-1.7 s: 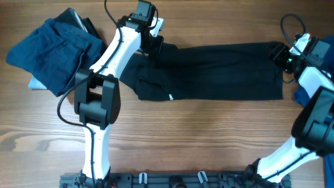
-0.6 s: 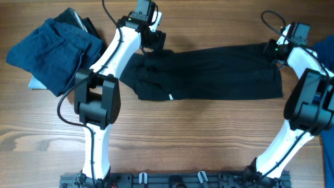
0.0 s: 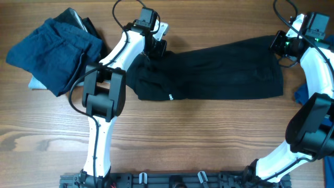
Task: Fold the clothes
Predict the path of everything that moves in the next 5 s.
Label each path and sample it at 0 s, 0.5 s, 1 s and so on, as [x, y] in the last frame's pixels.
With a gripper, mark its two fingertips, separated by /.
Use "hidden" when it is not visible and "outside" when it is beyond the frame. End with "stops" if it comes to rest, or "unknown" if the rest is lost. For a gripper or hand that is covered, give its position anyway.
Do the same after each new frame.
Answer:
black garment: [206, 71] [203, 71] [201, 77] [199, 83] [197, 84] [192, 83] [183, 80] [175, 80] [173, 80] [173, 82] [176, 85]
robot's left gripper: [161, 52]/[165, 53] [162, 37]/[162, 37] [156, 57]/[156, 57] [153, 77]/[153, 77] [147, 78]/[155, 82] [137, 71]/[149, 76] [120, 66]/[134, 69] [107, 69]/[130, 70] [130, 98]/[147, 91] [149, 84]/[149, 84] [162, 75]/[164, 75]
robot's right gripper: [272, 43]/[272, 44] [270, 47]/[271, 47] [279, 58]/[279, 58] [280, 75]/[281, 75] [271, 72]/[291, 86] [265, 88]/[266, 89] [246, 75]/[247, 75] [183, 82]/[198, 81] [202, 79]/[218, 81] [202, 80]/[218, 82] [204, 79]/[220, 82]

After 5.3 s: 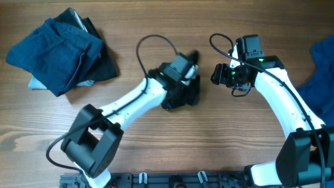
black garment: [180, 86] [183, 86] [182, 86] [152, 81] [76, 63] [47, 56] stops
robot's left gripper: [181, 92]/[198, 99] [149, 73]/[174, 77] [167, 87]/[175, 84] [141, 50]/[142, 50] [38, 56]/[53, 45] outside/[13, 29] [85, 61]/[118, 65] [88, 74]/[122, 77] stops
robot's right gripper: [213, 79]/[229, 83] [213, 80]/[227, 83] [213, 81]/[226, 84] [213, 83]/[227, 86] [214, 87]/[227, 90] [213, 84]/[226, 88] [213, 73]/[234, 69] [217, 85]/[239, 86] [232, 71]/[256, 70] [224, 103]/[247, 98] [222, 104]/[244, 99]

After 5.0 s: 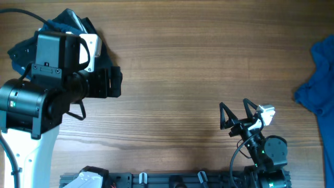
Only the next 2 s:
robot's left gripper: [87, 74]/[121, 77] [87, 68]/[122, 71] [90, 63]/[122, 70] [85, 97]/[116, 103] [99, 98]/[125, 103]

